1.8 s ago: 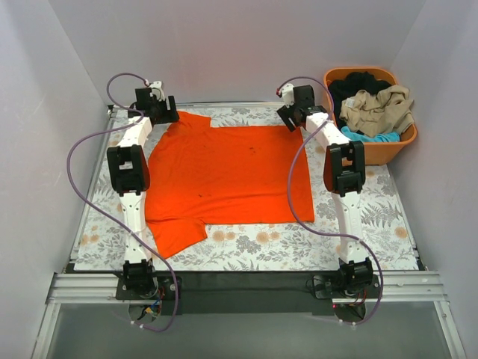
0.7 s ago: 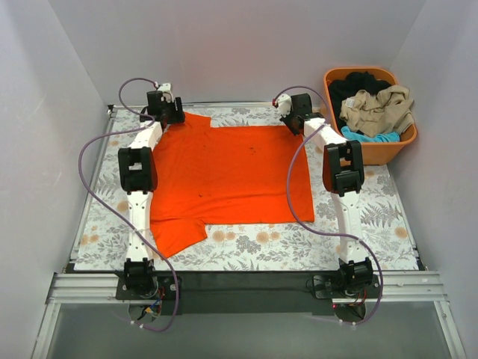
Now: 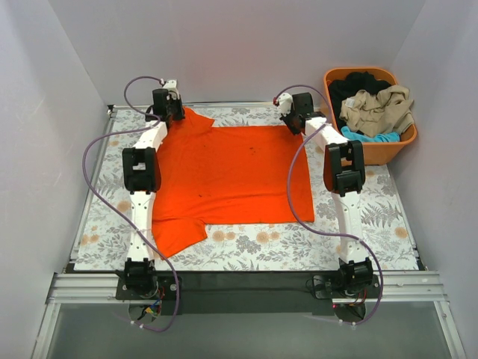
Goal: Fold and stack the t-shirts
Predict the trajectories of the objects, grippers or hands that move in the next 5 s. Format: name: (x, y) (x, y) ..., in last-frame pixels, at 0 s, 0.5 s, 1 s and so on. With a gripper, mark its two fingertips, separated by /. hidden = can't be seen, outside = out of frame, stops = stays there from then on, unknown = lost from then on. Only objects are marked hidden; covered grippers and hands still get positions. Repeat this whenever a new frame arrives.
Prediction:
robot's left gripper: (183, 111)/(185, 111) (170, 91)/(172, 91) (172, 102)/(174, 102) (172, 105)/(174, 105) (172, 105)/(174, 105) (172, 106)/(174, 106) (171, 105)/(173, 105) (168, 121)/(170, 121) (169, 150)/(171, 151) (162, 140)/(171, 143) (169, 157)/(178, 159)
robot's right gripper: (293, 128)/(294, 127) (296, 113)/(298, 112) (286, 129)/(297, 121) (282, 123)/(293, 117) (281, 126)/(290, 120) (285, 123)/(287, 123) (300, 107)/(301, 106) (300, 123)/(301, 122) (303, 133)/(304, 132) (301, 149)/(307, 142) (299, 146)/(305, 140)

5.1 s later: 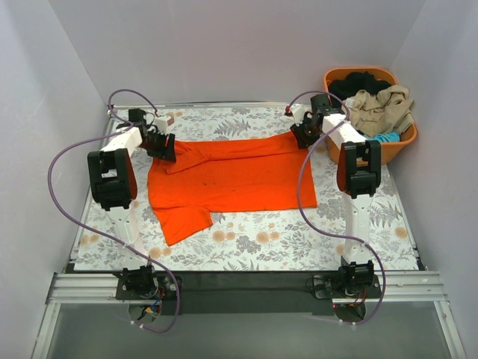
robot's left gripper: (167, 158)/(176, 160) (169, 159)/(171, 159) (174, 176)/(175, 177) (174, 185)/(175, 186) (172, 175)/(173, 177) (173, 176)/(174, 178) (173, 176)/(174, 177) (172, 176)/(173, 177) (172, 170)/(172, 171) (164, 166)/(165, 167) (166, 171)/(167, 172)
robot's right gripper: (299, 148)/(303, 143) (299, 147)/(301, 145) (296, 137)/(303, 130) (295, 137)/(300, 132) (293, 140)/(298, 135) (294, 144)/(300, 138) (300, 142)/(307, 137) (300, 150)/(305, 146) stops

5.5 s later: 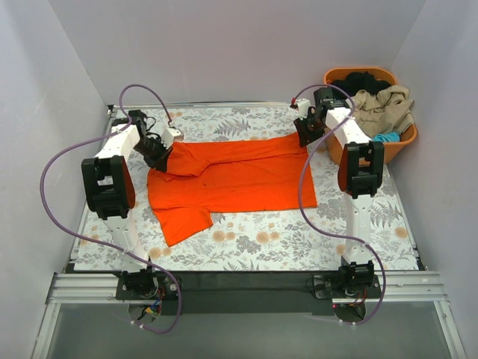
orange t-shirt: (227, 179) (227, 179) (226, 180) (226, 181) (224, 178) (222, 174) (216, 169) stops
robot's left gripper: (166, 171)/(167, 172) (166, 171)/(167, 172) (162, 163)/(163, 165) (159, 170)/(161, 173) (165, 145)/(169, 147) (177, 149)/(181, 149) (165, 141)/(174, 143) (154, 201)/(160, 209) (151, 212)/(157, 221) (152, 211)/(158, 220) (155, 221)/(158, 227)
robot's right gripper: (301, 146)/(306, 143) (303, 150)/(304, 149) (305, 145)/(306, 144) (303, 160)/(309, 156) (300, 142)/(305, 139) (290, 143)/(295, 140) (290, 144)/(307, 130) (287, 197)/(293, 183) (289, 200)/(294, 187) (293, 203)/(297, 193) (295, 199)/(296, 197)

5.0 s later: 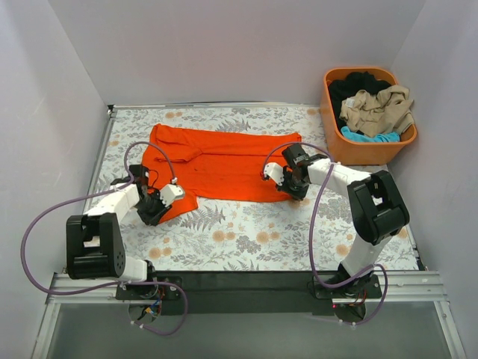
robot's left gripper: (155, 221)/(158, 225) (156, 218)/(157, 220) (152, 187)/(154, 188) (157, 156)/(159, 157) (160, 146)/(162, 147) (162, 148)/(167, 150) (162, 146)/(171, 148) (183, 178)/(190, 178) (186, 179)/(193, 179) (191, 152)/(193, 152) (186, 149)/(199, 148)
robot's right gripper: (295, 199)/(296, 197) (299, 199)/(299, 198) (303, 191)/(304, 189) (300, 163)/(300, 162) (299, 160)/(300, 158) (295, 164)/(301, 154) (291, 157)/(298, 148) (292, 164)/(298, 156) stops

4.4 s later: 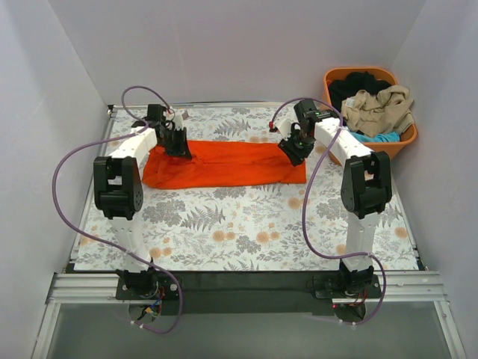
orange t-shirt: (221, 163) (223, 162) (223, 162) (223, 162) (222, 162) (221, 164) (221, 171) (224, 172) (225, 174) (228, 179) (231, 178)
robot's left gripper: (191, 158)/(192, 158) (188, 149)/(201, 148) (150, 169)/(166, 168) (151, 170)/(163, 171) (151, 174)/(154, 174) (148, 174)/(156, 173) (148, 152)/(156, 150) (172, 172)/(176, 171) (175, 150)/(179, 150) (202, 135)/(212, 135) (200, 149)/(207, 149)
robot's right gripper: (293, 165)/(299, 158) (293, 166)/(299, 157) (293, 178)/(297, 171) (296, 184)/(301, 178) (299, 185)/(303, 180) (300, 185)/(303, 180) (291, 212)/(293, 205) (289, 175)/(292, 170) (281, 205)/(282, 201) (252, 218)/(253, 211) (262, 211)/(263, 207)

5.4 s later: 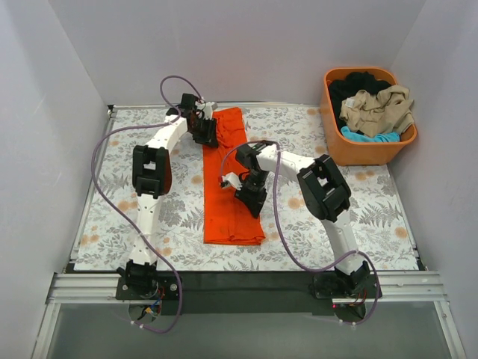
orange t-shirt: (230, 177) (230, 175) (229, 173) (229, 172) (229, 172) (229, 172) (229, 172) (229, 172) (228, 173) (227, 170) (228, 162)
robot's left gripper: (213, 146)/(219, 147) (213, 142)/(224, 144) (187, 166)/(196, 178) (189, 225)/(190, 242) (200, 230)/(198, 244) (210, 229)/(208, 237) (210, 229)/(209, 233) (210, 229)/(209, 232) (205, 237)/(205, 240) (209, 222)/(209, 224) (207, 183)/(208, 185)
robot's right gripper: (254, 219)/(255, 216) (254, 213)/(256, 207) (267, 213)/(268, 199) (263, 237)/(261, 222) (257, 238)/(253, 224) (254, 239)/(250, 224) (256, 246)/(251, 230) (250, 235)/(249, 233) (256, 238)/(255, 236) (257, 214)/(257, 212) (254, 181)/(254, 179)

